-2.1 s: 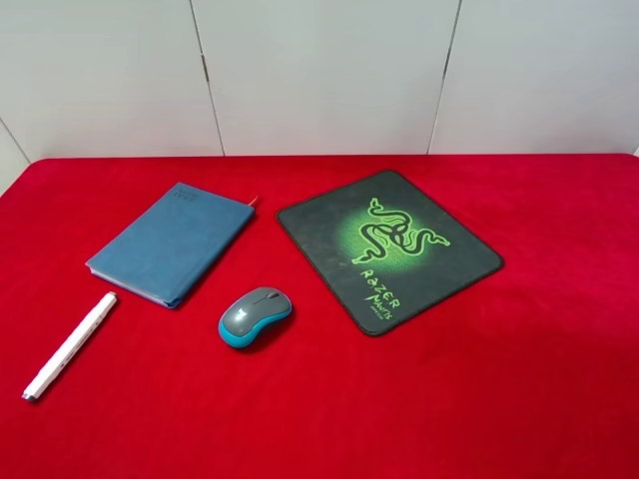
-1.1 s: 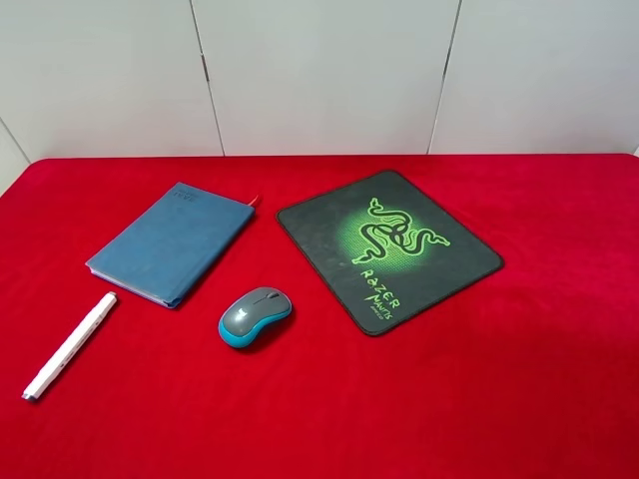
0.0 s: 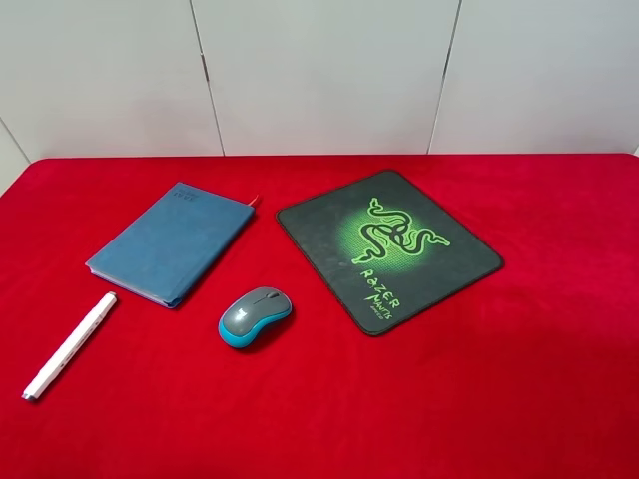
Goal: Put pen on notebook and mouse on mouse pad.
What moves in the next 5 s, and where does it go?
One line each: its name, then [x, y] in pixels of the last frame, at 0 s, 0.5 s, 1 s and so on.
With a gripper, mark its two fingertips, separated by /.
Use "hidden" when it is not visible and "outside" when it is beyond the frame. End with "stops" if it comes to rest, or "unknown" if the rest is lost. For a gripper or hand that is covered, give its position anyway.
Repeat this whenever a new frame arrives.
white marker pen: [70, 346] [70, 346] [70, 346] [70, 346] [70, 346] [70, 346] [70, 346] [69, 346] [67, 347] [51, 331] [27, 303]
left gripper: outside outside [0, 305]/[52, 315] [9, 323]/[67, 331] [17, 340]/[82, 346] [26, 358]/[96, 362] [31, 366]/[83, 371] [42, 371]/[70, 376] [46, 371]/[63, 376] [29, 359]/[44, 365] [4, 339]/[15, 345]

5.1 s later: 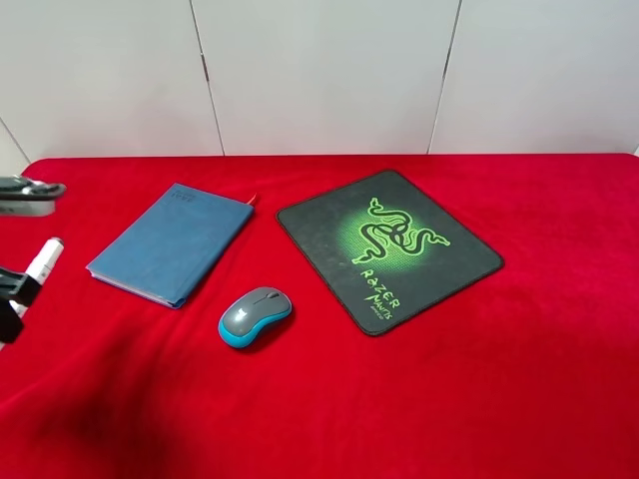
white marker pen: [23, 298] [31, 268] [38, 237] [46, 207] [89, 211] [134, 216] [142, 215] [148, 232] stops
left gripper: [0, 336]/[10, 342] [7, 300]/[20, 307] [14, 264]/[30, 271] [22, 228]/[41, 235] [67, 229]/[84, 236] [115, 232]/[128, 238] [122, 232]/[135, 237] [104, 225]/[160, 238] [77, 198]/[146, 211] [47, 166]/[125, 178] [12, 131]/[98, 142]

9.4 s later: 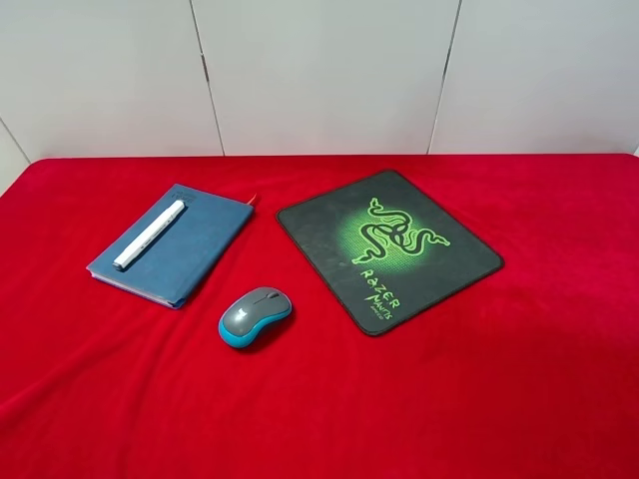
right gripper: outside outside outside outside [544, 160]/[621, 156] [409, 193]/[497, 173] [318, 221]/[406, 195] [244, 230]/[338, 224] [205, 261]/[297, 276] [203, 289]/[284, 315] [211, 298]/[285, 326]

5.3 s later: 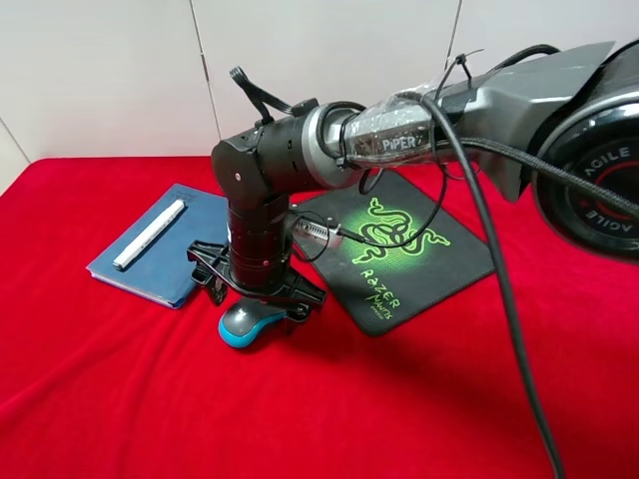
grey and teal mouse: [255, 317] [254, 315] [251, 294] [267, 264] [308, 239] [356, 220] [384, 212] [380, 222] [376, 231] stops
right gripper: [218, 304]/[289, 332] [231, 310]/[276, 324] [227, 290]/[274, 305] [240, 266]/[292, 273] [281, 245]/[333, 244] [331, 228]/[379, 221] [359, 220]/[407, 208] [355, 224]/[409, 208] [351, 230]/[411, 209] [374, 218]/[442, 196] [397, 207]/[473, 183]

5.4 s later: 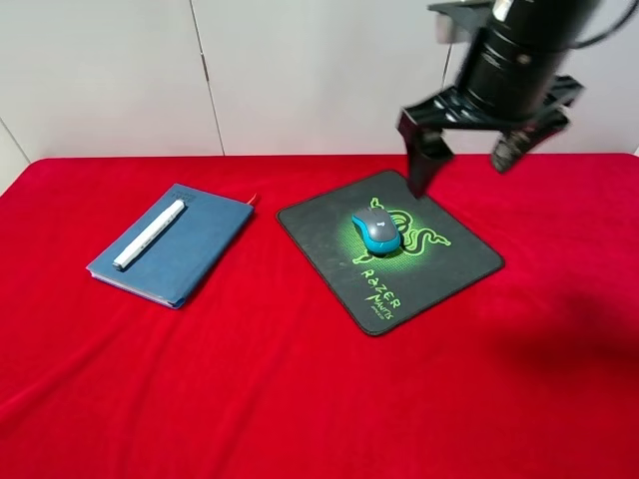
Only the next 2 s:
right gripper: [416, 197]/[500, 172] [509, 271]/[576, 260] [604, 330]/[637, 331] outside outside

